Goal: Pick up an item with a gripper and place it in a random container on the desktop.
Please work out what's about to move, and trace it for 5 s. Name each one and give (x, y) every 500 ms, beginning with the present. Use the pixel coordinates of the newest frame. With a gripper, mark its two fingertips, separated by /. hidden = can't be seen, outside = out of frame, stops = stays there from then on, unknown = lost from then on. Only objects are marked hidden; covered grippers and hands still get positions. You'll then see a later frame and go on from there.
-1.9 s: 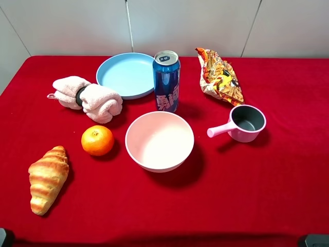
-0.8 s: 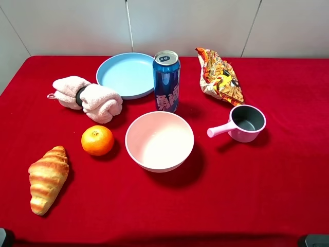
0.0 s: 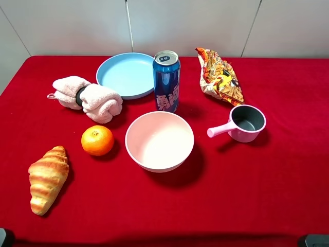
black robot gripper: outside outside outside outside outside (69, 141)/(33, 124) (93, 138)/(60, 118) (108, 138)/(78, 115) (110, 145)/(81, 122) (112, 151)/(84, 128) (114, 155)/(87, 133)

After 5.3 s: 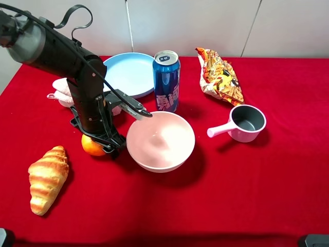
orange: (98, 140) (99, 142) (97, 139) (93, 135) (90, 127) (94, 116) (102, 107) (118, 108) (138, 117) (153, 126) (159, 131)
black robot gripper: (115, 157)/(88, 135) (112, 157)/(90, 137) (111, 153)/(89, 133) (108, 150)/(83, 129) (107, 142)/(79, 120) (114, 132)/(81, 111) (124, 123)/(87, 103) (139, 125)/(104, 102) (156, 134)/(126, 109) (168, 143)/(142, 118) (174, 148)/(149, 123)

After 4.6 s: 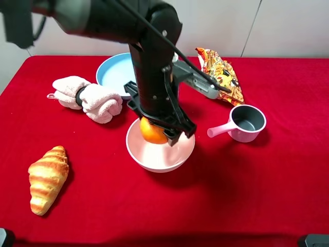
orange: (156, 128) (160, 132) (158, 140) (156, 144) stops
black robot gripper: (171, 145)/(146, 120) (175, 149)/(150, 124) (179, 152)/(148, 125) (180, 155)/(146, 128) (177, 148)/(140, 118) (172, 133)/(131, 100) (139, 127)/(94, 100) (102, 123)/(54, 103) outside outside outside

